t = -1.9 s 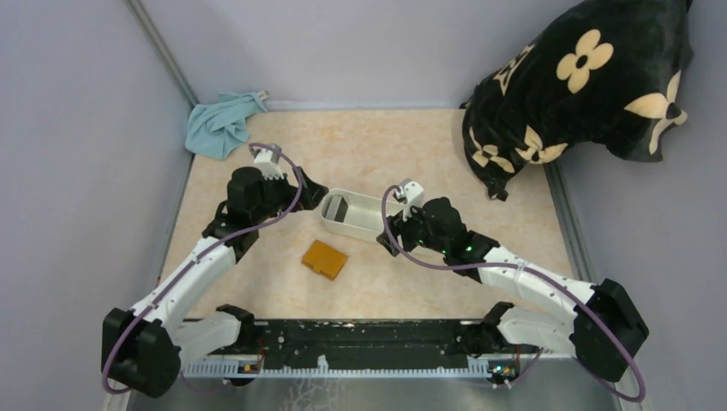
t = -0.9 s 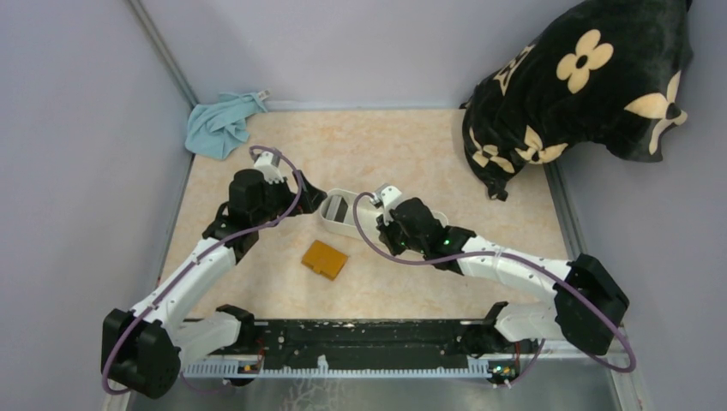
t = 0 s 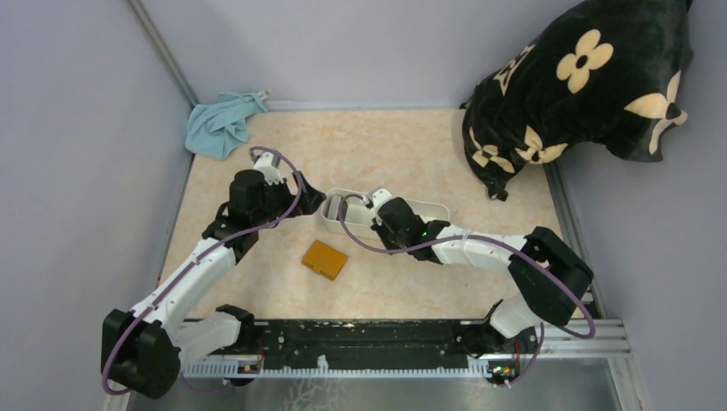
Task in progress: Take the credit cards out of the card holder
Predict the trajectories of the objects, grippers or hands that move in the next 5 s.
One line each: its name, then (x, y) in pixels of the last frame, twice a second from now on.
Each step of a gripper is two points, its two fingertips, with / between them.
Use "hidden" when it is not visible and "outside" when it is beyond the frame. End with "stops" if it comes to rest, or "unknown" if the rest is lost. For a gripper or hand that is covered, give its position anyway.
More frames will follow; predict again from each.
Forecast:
white oblong tray: (386, 216) (388, 209) (386, 197) (384, 187) stops
orange card holder: (325, 259) (325, 259) (325, 259) (325, 259) (325, 259) (325, 259) (325, 259) (325, 259) hidden (333, 248) (342, 250)
robot's left gripper: (299, 197)/(325, 196) (296, 200)/(323, 198) (293, 201)/(320, 200) (290, 200)/(317, 199) (288, 200)/(315, 199) (274, 205)/(303, 199) (262, 219)/(290, 204) (257, 225)/(283, 209) (260, 226)/(286, 210) stops
robot's right gripper: (385, 238)/(385, 238) (374, 232)/(374, 232) (366, 228)/(366, 228) (356, 219)/(356, 219) (351, 209)/(351, 209) (333, 245)/(349, 227) (321, 271)/(333, 249) (330, 267)/(333, 260) (330, 260)/(330, 260) (338, 235)/(338, 235) (352, 237)/(360, 233)

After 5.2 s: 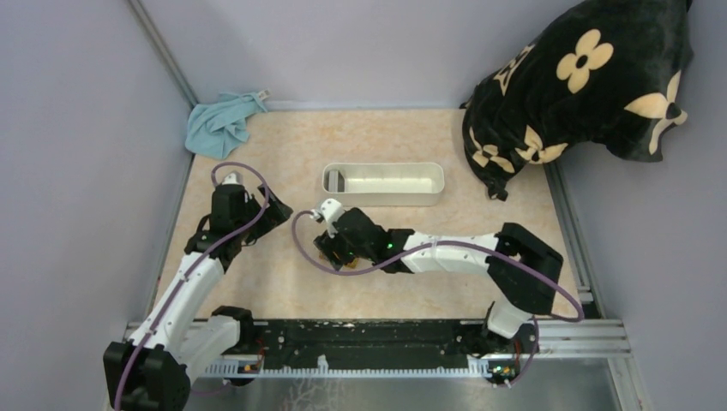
orange card holder: (342, 251) hidden (338, 242) (353, 233) (367, 250) (369, 250) (370, 251) stops
robot's left gripper: (265, 225)/(290, 210) (265, 227)/(290, 212) (265, 227)/(290, 212) (269, 228)/(294, 213) (290, 226)/(306, 217) (340, 234)/(340, 234) (343, 233)/(343, 233) (343, 236)/(343, 236) (352, 245)/(352, 245) (365, 254)/(365, 254) (366, 253)/(366, 253)
robot's right gripper: (326, 253)/(338, 238) (332, 259)/(341, 243) (330, 242)/(330, 242) (353, 223)/(353, 223) (377, 240)/(385, 241) (366, 234)/(376, 231) (368, 245)/(376, 241) (370, 244)/(370, 244) (363, 249)/(371, 244) (366, 251)/(374, 244) (369, 258)/(377, 250)

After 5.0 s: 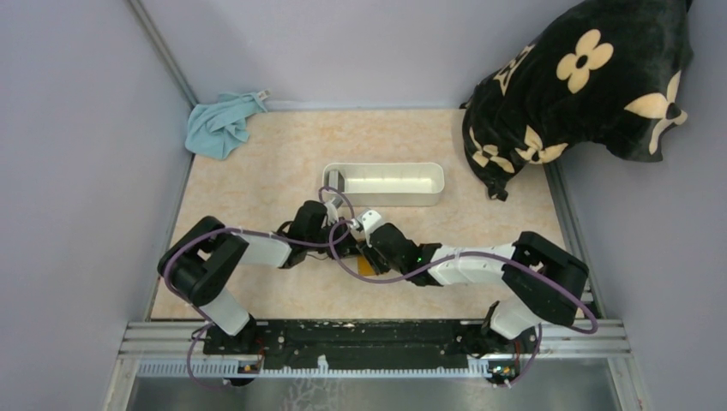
orange card holder: (373, 255) (374, 254) (374, 255) (373, 255) (374, 256) (380, 257) (381, 254) (381, 257) (382, 257) stops
robot's left gripper: (366, 253)/(366, 253) (366, 252)/(366, 252) (365, 251)/(365, 251) (365, 251)/(365, 251) (354, 247)/(363, 245) (341, 240)/(358, 238) (333, 238)/(351, 235) (332, 241)/(350, 238) (333, 243)/(350, 240) (344, 246)/(355, 244) (399, 234)/(399, 234)
robot's right gripper: (369, 258)/(377, 250) (373, 254)/(381, 247) (377, 246)/(377, 246) (396, 245)/(396, 245) (399, 248)/(399, 248) (389, 232)/(389, 232) (387, 232)/(387, 232) (389, 228)/(389, 228) (402, 226)/(402, 226) (424, 238)/(424, 238) (424, 242)/(424, 242)

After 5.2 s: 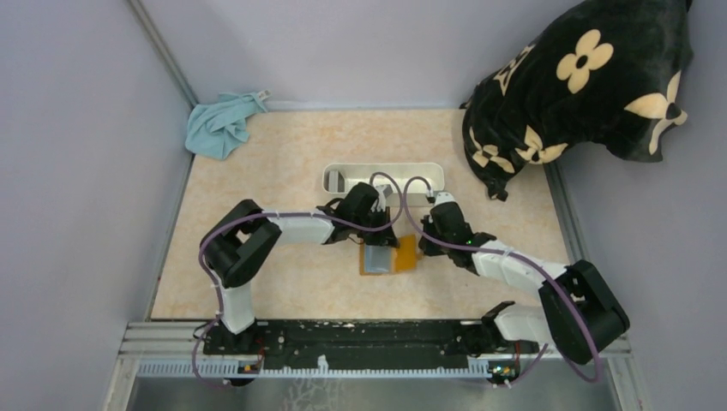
robot's left gripper: (399, 245)/(399, 245) (406, 240)/(406, 240) (404, 242)/(406, 242) (396, 238)/(404, 239) (368, 241)/(381, 241) (355, 246)/(375, 245) stops
robot's right gripper: (421, 244)/(421, 244) (415, 238)/(427, 236) (411, 246)/(411, 246) (418, 263)/(418, 263) (412, 252)/(412, 252) stops

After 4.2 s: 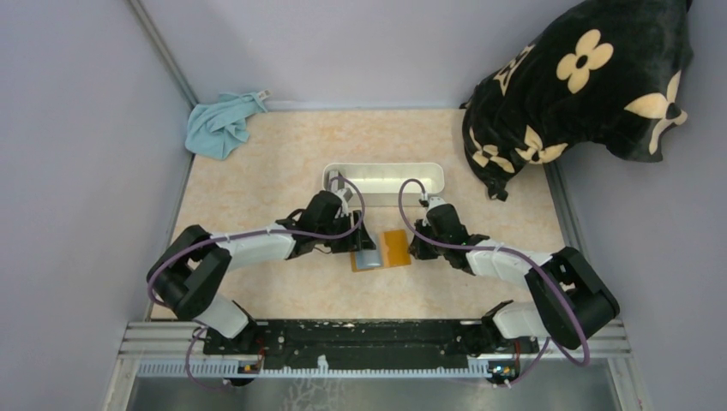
orange card holder: (381, 251) (381, 250) (381, 250) (383, 248) (386, 245) (389, 242) (388, 241) (388, 240) (387, 240) (387, 236) (386, 234)
robot's left gripper: (358, 248)/(375, 247) (355, 250)/(372, 249) (363, 251)/(378, 249) (372, 242)/(387, 240) (384, 230)/(399, 228) (390, 235)/(403, 233) (390, 236)/(391, 236) (376, 233)/(376, 233) (373, 235)/(373, 235) (374, 251)/(374, 251) (377, 244)/(377, 244)

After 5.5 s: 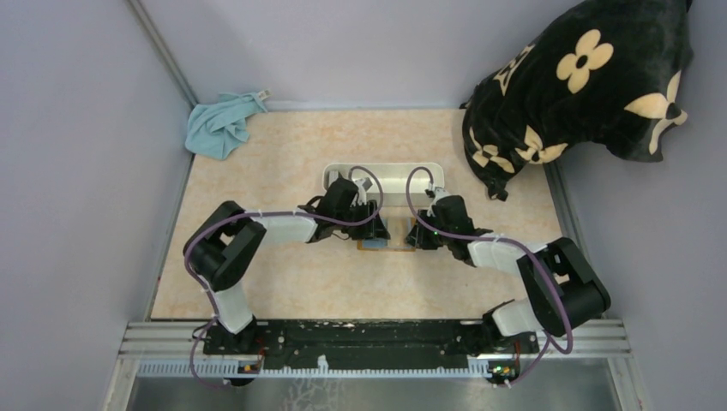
orange card holder: (386, 234) (386, 234) (386, 234) (388, 231) (391, 228) (393, 229) (388, 238) (387, 245) (388, 246) (388, 247) (383, 250)
robot's left gripper: (378, 236)/(389, 236) (387, 233)/(399, 232) (390, 234)/(401, 232) (392, 233)/(400, 230) (394, 230)/(402, 228) (396, 229)/(399, 228) (390, 240)/(399, 239) (379, 239)/(390, 240) (372, 250)/(372, 250) stops

